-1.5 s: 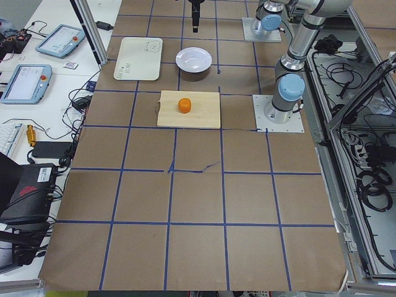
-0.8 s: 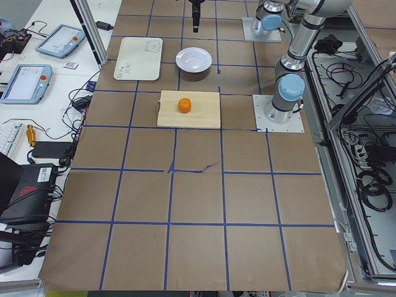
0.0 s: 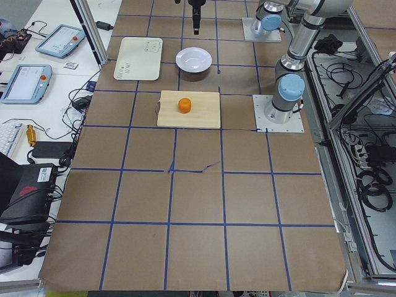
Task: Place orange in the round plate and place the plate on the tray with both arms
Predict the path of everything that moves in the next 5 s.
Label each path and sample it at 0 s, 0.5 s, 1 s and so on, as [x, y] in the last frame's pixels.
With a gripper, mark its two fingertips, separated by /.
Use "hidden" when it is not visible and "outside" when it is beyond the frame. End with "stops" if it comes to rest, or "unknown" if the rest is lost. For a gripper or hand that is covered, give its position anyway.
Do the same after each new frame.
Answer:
orange: [184, 105] [184, 105] [184, 105] [184, 105] [184, 105] [187, 91] [189, 75] [192, 58] [197, 58] stops
robot's left gripper: [198, 36]/[197, 25] [198, 37]/[198, 25] [195, 55]/[194, 43] [187, 101]/[187, 88] [189, 114]/[188, 101] [187, 111]/[187, 101] [185, 89]/[186, 79] [194, 64]/[193, 55] [201, 63]/[200, 54] [193, 57]/[191, 46] [198, 34]/[195, 21]
robot's right gripper: outside outside outside outside outside outside outside outside outside outside [187, 5]/outside

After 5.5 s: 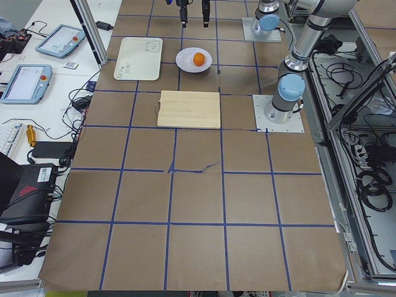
orange: [199, 59] [199, 59] [199, 59] [199, 59] [198, 59] [198, 59] [195, 59] [192, 58] [187, 57] [177, 53] [167, 53]
white round plate: [194, 60] [194, 60] [194, 60] [194, 60] [193, 60] [193, 60] [190, 59] [186, 58] [181, 57] [173, 53] [163, 53]
robot's left gripper: [207, 28]/[206, 16] [194, 38]/[193, 26] stops
robot's right gripper: [184, 29]/[186, 25] [186, 44]/[187, 42] [188, 53]/[187, 51] [190, 57]/[189, 55] [191, 59]/[190, 58] [191, 60]/[190, 59] [189, 59]/[189, 59] [185, 57]/[185, 57] [181, 54]/[181, 54] [171, 51]/[171, 51] [159, 48]/[159, 48]

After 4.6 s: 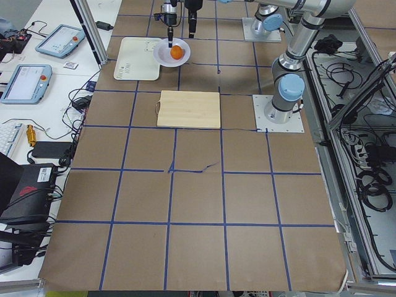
orange: [176, 53] [166, 53] [156, 54] [149, 55] [145, 56] stops
white round plate: [172, 53] [162, 53] [152, 54] [145, 55] [141, 56] stops
robot's right gripper: [170, 50]/[170, 50] [158, 48]/[158, 48] [150, 52]/[150, 52] [144, 52]/[144, 52] [140, 52]/[140, 52] [138, 45]/[140, 44] [149, 24]/[152, 20] [170, 11]/[172, 5] [190, 4]/outside outside outside

